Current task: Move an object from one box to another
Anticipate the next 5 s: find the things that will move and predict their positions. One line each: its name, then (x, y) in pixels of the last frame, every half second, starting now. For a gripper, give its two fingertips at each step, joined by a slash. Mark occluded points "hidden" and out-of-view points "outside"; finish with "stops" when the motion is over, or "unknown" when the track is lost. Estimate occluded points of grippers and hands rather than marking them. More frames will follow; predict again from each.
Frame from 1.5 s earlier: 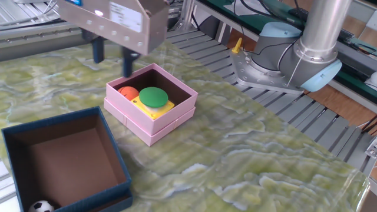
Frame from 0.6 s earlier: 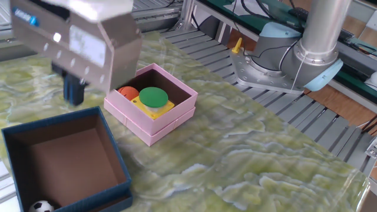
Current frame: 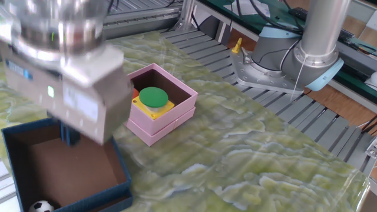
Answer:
robot gripper: (66, 142)/(72, 145) (56, 151)/(63, 155) (47, 161)/(53, 164) (41, 170)/(48, 173) (42, 177)/(48, 180) (44, 184)/(49, 187) (47, 187)/(53, 190) (51, 190)/(57, 193) (50, 189)/(56, 192) (47, 187)/(53, 190) (48, 184)/(56, 188)

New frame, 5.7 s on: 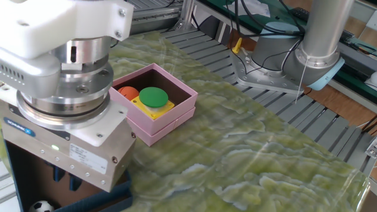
dark blue box: (67, 166) (67, 166) (67, 166) (68, 170) (69, 172) (66, 174) (63, 176) (60, 178) (58, 178) stops
robot gripper: (57, 180)/(74, 190) (58, 179)/(77, 188) (46, 179)/(75, 191) (43, 192)/(75, 205) (30, 194)/(61, 207) (24, 199)/(55, 208) (20, 206)/(52, 210) (18, 211)/(50, 211) stops

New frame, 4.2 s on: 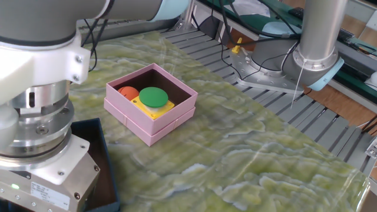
dark blue box: (58, 178) (58, 180) (57, 181) (57, 182) (54, 183) (52, 183) stops
robot gripper: (16, 211)/(47, 211) (17, 211)/(49, 211) (19, 211)/(50, 211) (20, 211)/(51, 211) (18, 211)/(49, 211) (16, 211)/(48, 211) (18, 211)/(51, 211) (21, 211)/(56, 211) (23, 211)/(59, 211) (25, 211)/(63, 211) (35, 211)/(73, 211)

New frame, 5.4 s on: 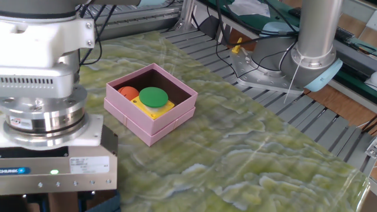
robot gripper: (45, 211)/(83, 211) (34, 211)/(77, 211) (32, 211)/(75, 211) (31, 211)/(74, 211) (31, 211)/(75, 211) (36, 211)/(80, 211) (31, 211)/(77, 211) (24, 211)/(71, 211) (17, 211)/(66, 211) (14, 211)/(65, 211) (13, 211)/(65, 211)

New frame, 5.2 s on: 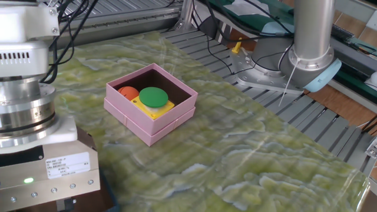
dark blue box: (48, 192) (48, 193) (48, 193) (48, 193) (48, 193) (49, 194) (49, 195) (49, 195) (49, 195) (43, 197) (39, 194)
robot gripper: (12, 211)/(64, 211) (11, 211)/(64, 211) (13, 211)/(68, 211) (18, 211)/(74, 211) (16, 211)/(75, 210) (12, 211)/(75, 211) (16, 211)/(81, 211) (24, 211)/(91, 210) (15, 211)/(80, 208) (0, 211)/(57, 211) (0, 211)/(55, 211)

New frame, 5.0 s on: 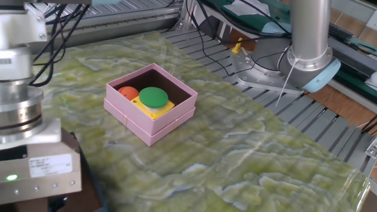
dark blue box: (39, 194) (58, 186) (75, 182) (82, 181) (82, 181) (81, 181) (80, 181) (78, 182) (78, 183) (78, 185) (77, 186)
robot gripper: (0, 211)/(55, 211) (14, 211)/(78, 211) (31, 208)/(99, 198) (37, 207)/(102, 193) (35, 206)/(95, 194) (36, 205)/(90, 197) (38, 209)/(84, 207) (41, 211)/(82, 211) (45, 211)/(84, 211) (43, 211)/(82, 211) (40, 211)/(79, 211)

